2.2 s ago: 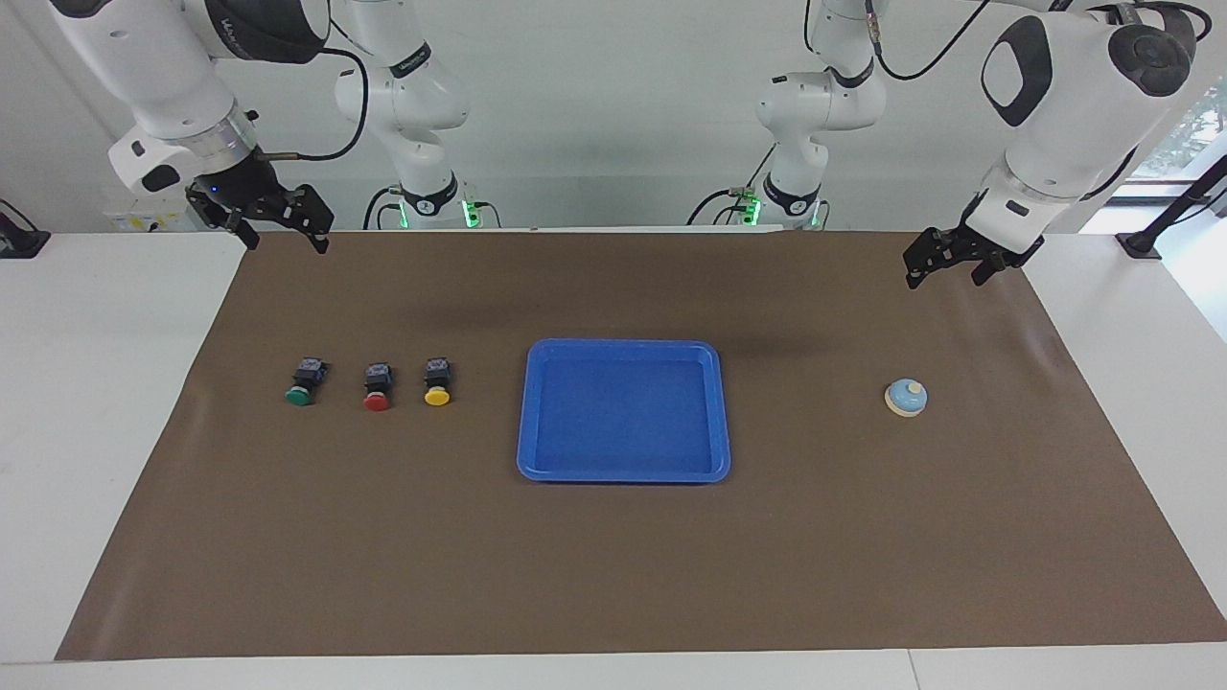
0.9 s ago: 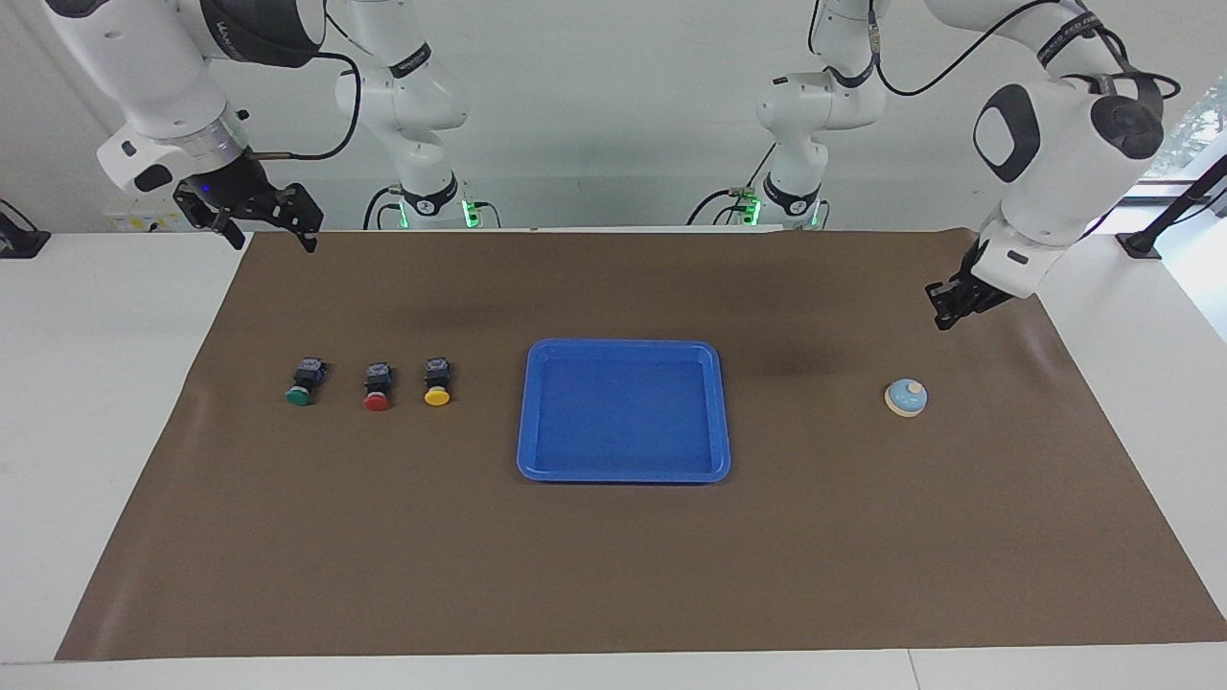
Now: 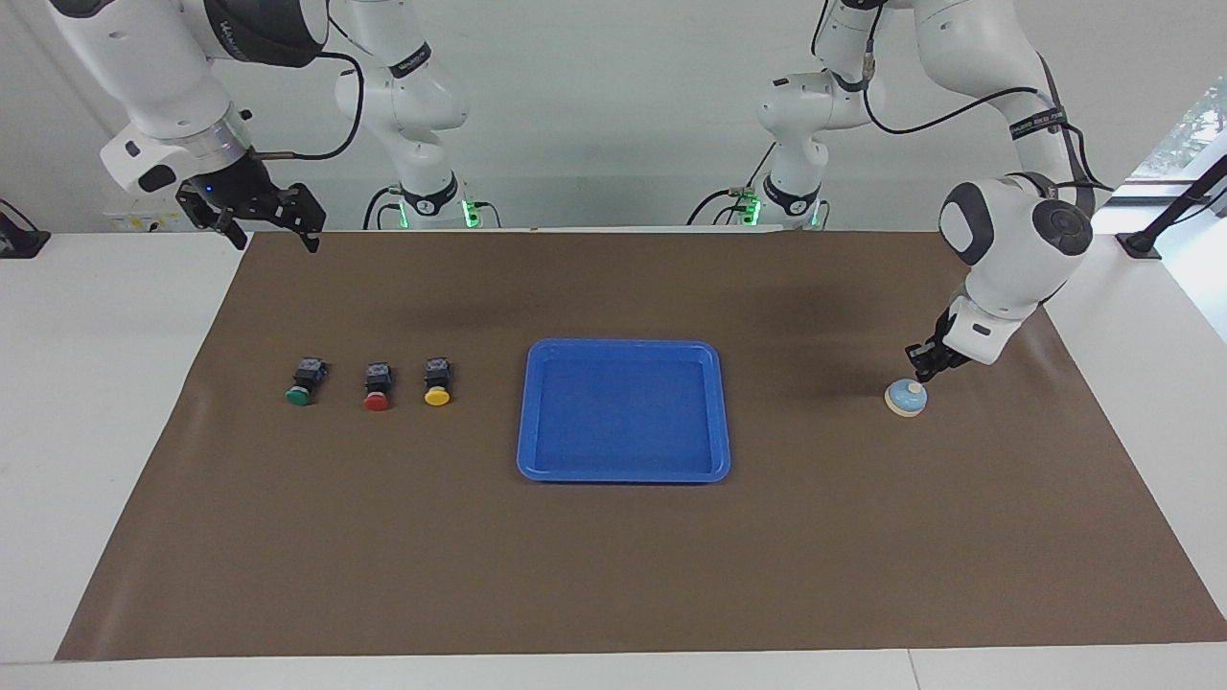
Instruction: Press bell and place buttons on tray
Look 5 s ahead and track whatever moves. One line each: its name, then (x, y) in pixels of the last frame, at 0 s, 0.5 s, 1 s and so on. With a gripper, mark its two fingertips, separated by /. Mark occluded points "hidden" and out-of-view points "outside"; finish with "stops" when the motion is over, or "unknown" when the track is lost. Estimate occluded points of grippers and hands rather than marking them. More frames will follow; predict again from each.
robot's left gripper: (927, 380)/(927, 380) (923, 391)/(924, 391) (927, 377)/(929, 377) (926, 345)/(972, 337) (924, 285)/(979, 277) (921, 282)/(977, 274) (923, 289)/(979, 282) (934, 266)/(992, 259) stops
robot's right gripper: (244, 244)/(311, 246) (244, 244)/(311, 246) (244, 244)/(311, 246) (244, 243)/(311, 246) (201, 254)/(268, 255) (216, 330)/(272, 336) (277, 357)/(326, 363) (292, 359)/(325, 363) (307, 362)/(307, 362) (299, 371)/(314, 370) (261, 373)/(314, 371)

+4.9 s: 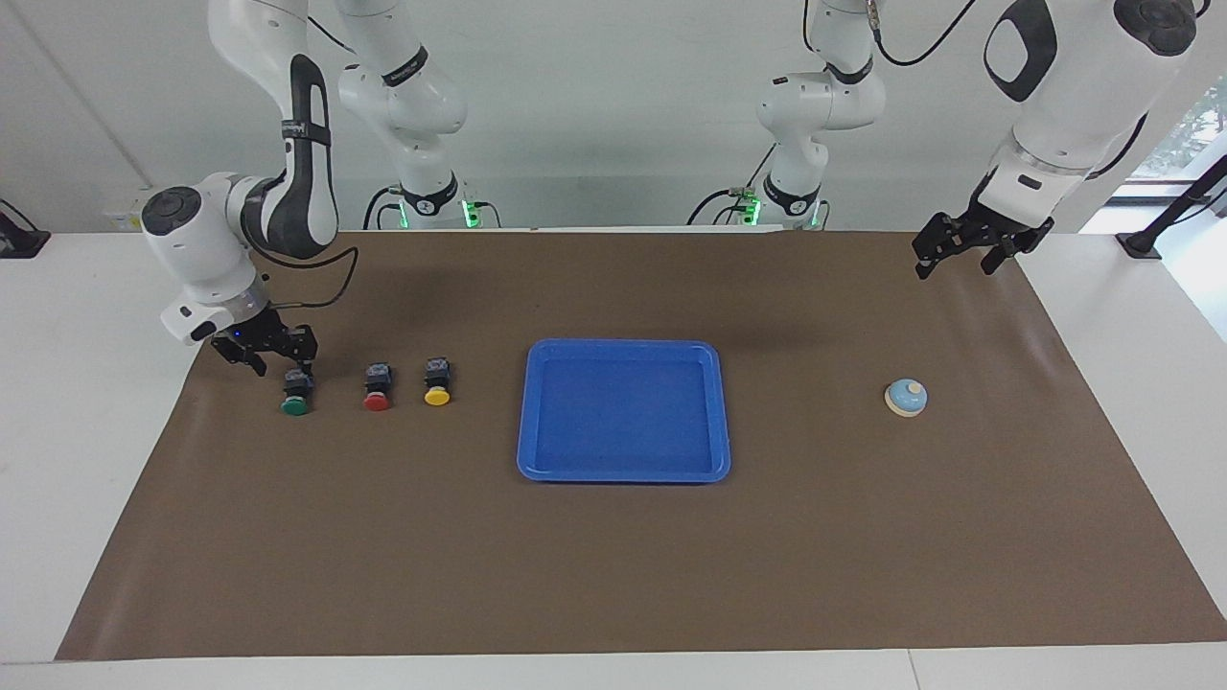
green push button: (297, 391) (300, 391) (359, 388) (417, 385) (486, 386) (554, 392) stops
robot's right gripper: (261, 372)/(310, 370) (270, 387)/(317, 385) (277, 387)/(301, 386) (367, 387)/(391, 385) (525, 363)/(548, 362) (544, 393)/(568, 392) (457, 387)/(514, 384) (346, 390)/(400, 381) (342, 385)/(395, 378) (354, 382)/(397, 376) (367, 386)/(389, 383)

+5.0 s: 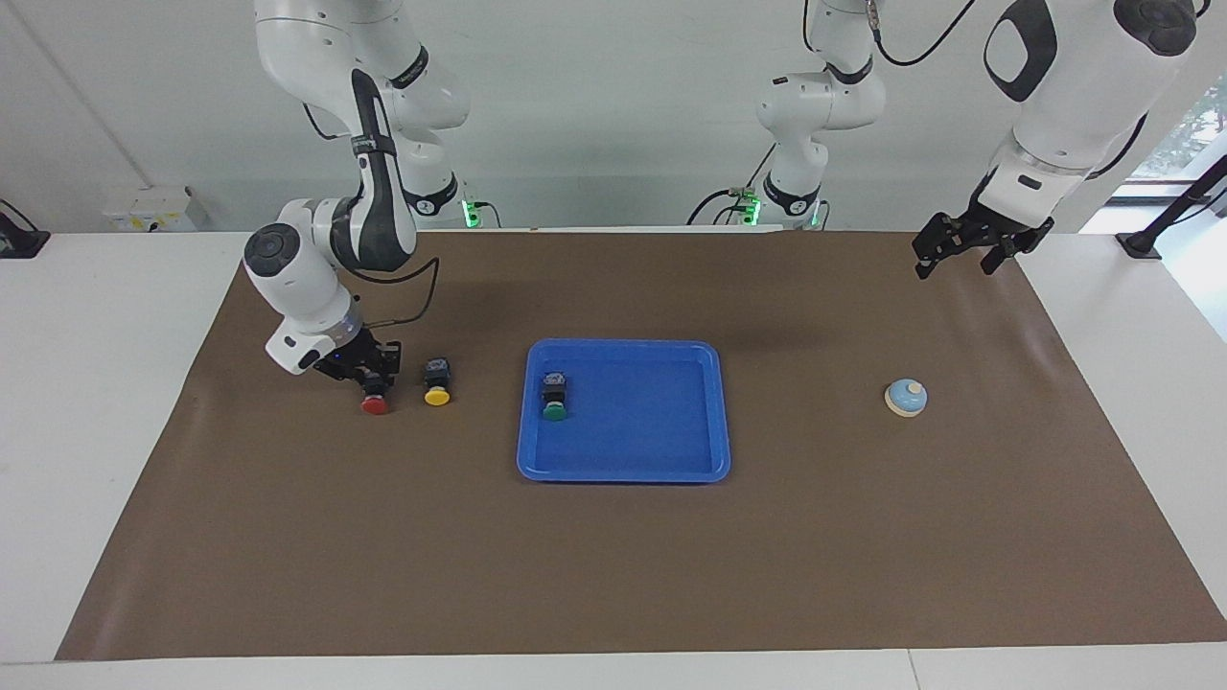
red push button: (376, 391) (483, 374) (566, 371) (612, 385) (621, 393) stops
yellow push button: (437, 381) (437, 381) (437, 381) (437, 381) (437, 381) (437, 381) (437, 381) (437, 381) (436, 382) (440, 383) (513, 377)
robot's right gripper: (367, 386)/(389, 383) (453, 374)/(478, 372) (593, 369)/(616, 367) (610, 386)/(632, 385) (607, 388)/(636, 387) (549, 384)/(604, 382) (413, 399)/(467, 393) (399, 387)/(450, 383) (410, 385)/(452, 382) (424, 386)/(445, 384) (524, 376)/(548, 373)

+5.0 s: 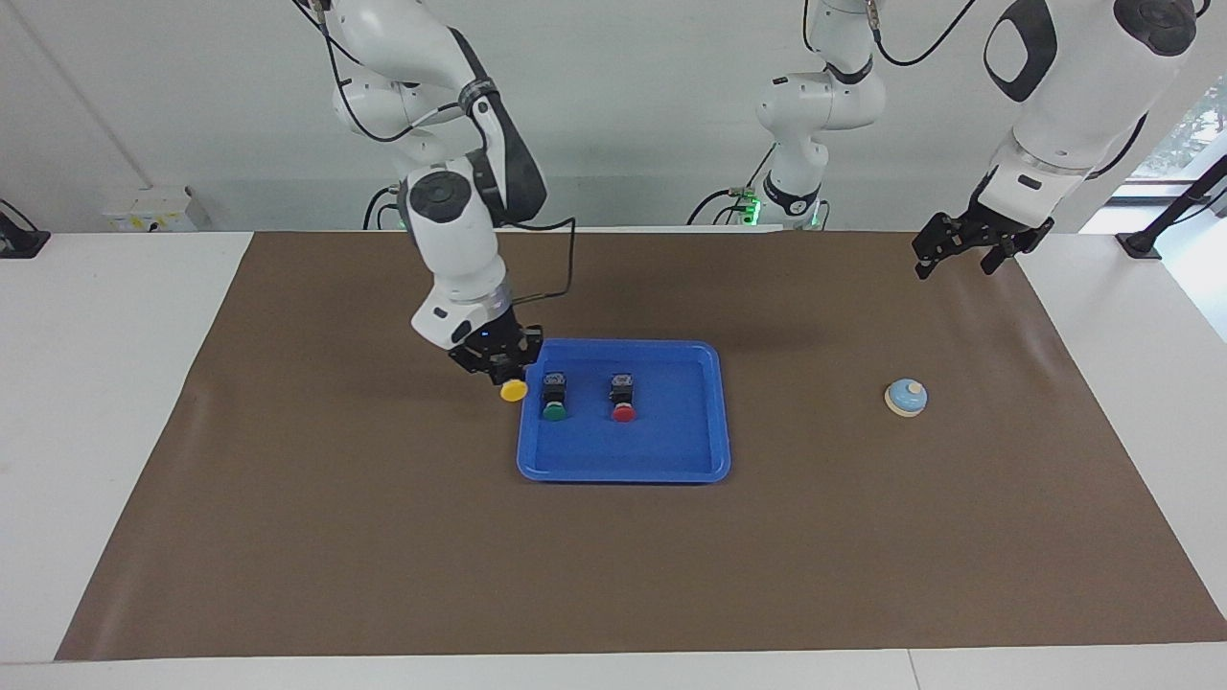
yellow push button: (510, 378) (665, 373) (684, 390) (683, 397) stops
robot's left gripper: (928, 271)/(988, 265) (928, 271)/(988, 265) (928, 271)/(988, 265) (928, 271)/(988, 265) (928, 271)/(988, 265) (928, 271)/(988, 265) (928, 271)/(988, 265) (931, 281)/(986, 276) (951, 318)/(953, 318) (927, 370)/(928, 370) (926, 383)/(926, 383)
robot's right gripper: (520, 377)/(544, 374) (651, 376)/(675, 375) (672, 392)/(695, 391) (668, 398)/(697, 397) (632, 369)/(690, 369) (503, 331)/(567, 325) (359, 275)/(427, 271) (237, 272)/(310, 267) (232, 250)/(305, 249) (242, 256)/(312, 253) (240, 256)/(310, 253)

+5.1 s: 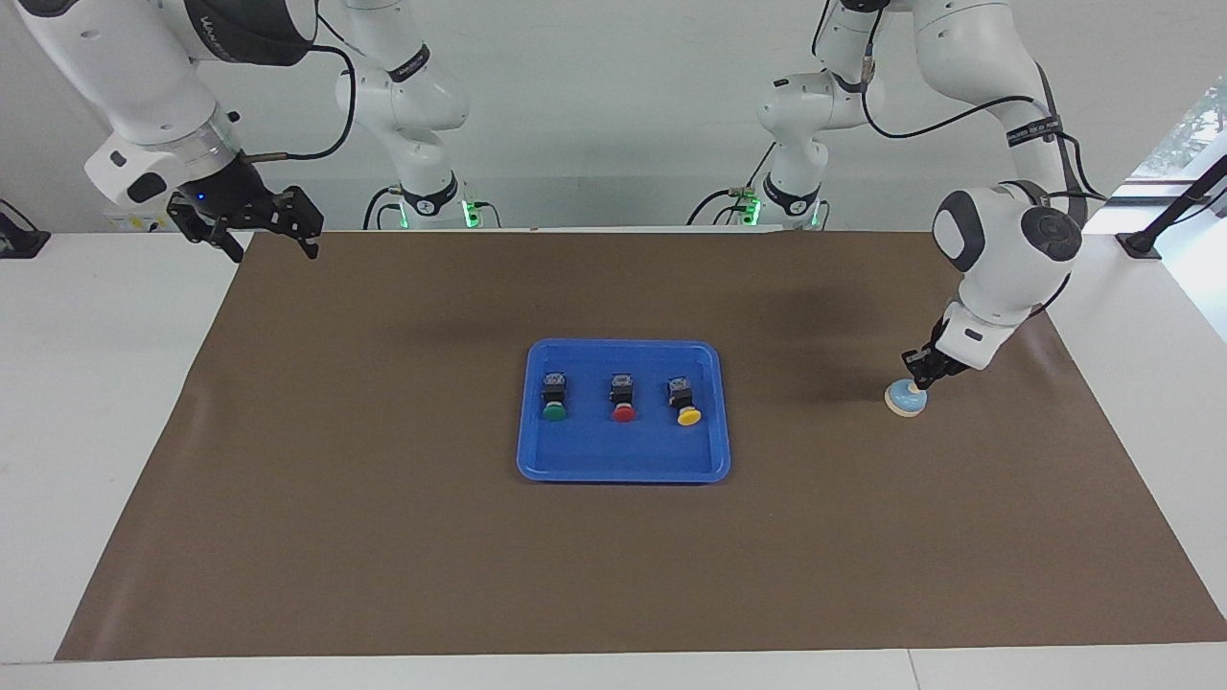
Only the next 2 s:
robot's left gripper: (927, 384)/(927, 384) (922, 389)/(922, 389) (922, 384)/(923, 384) (938, 346)/(956, 344) (928, 296)/(986, 290)

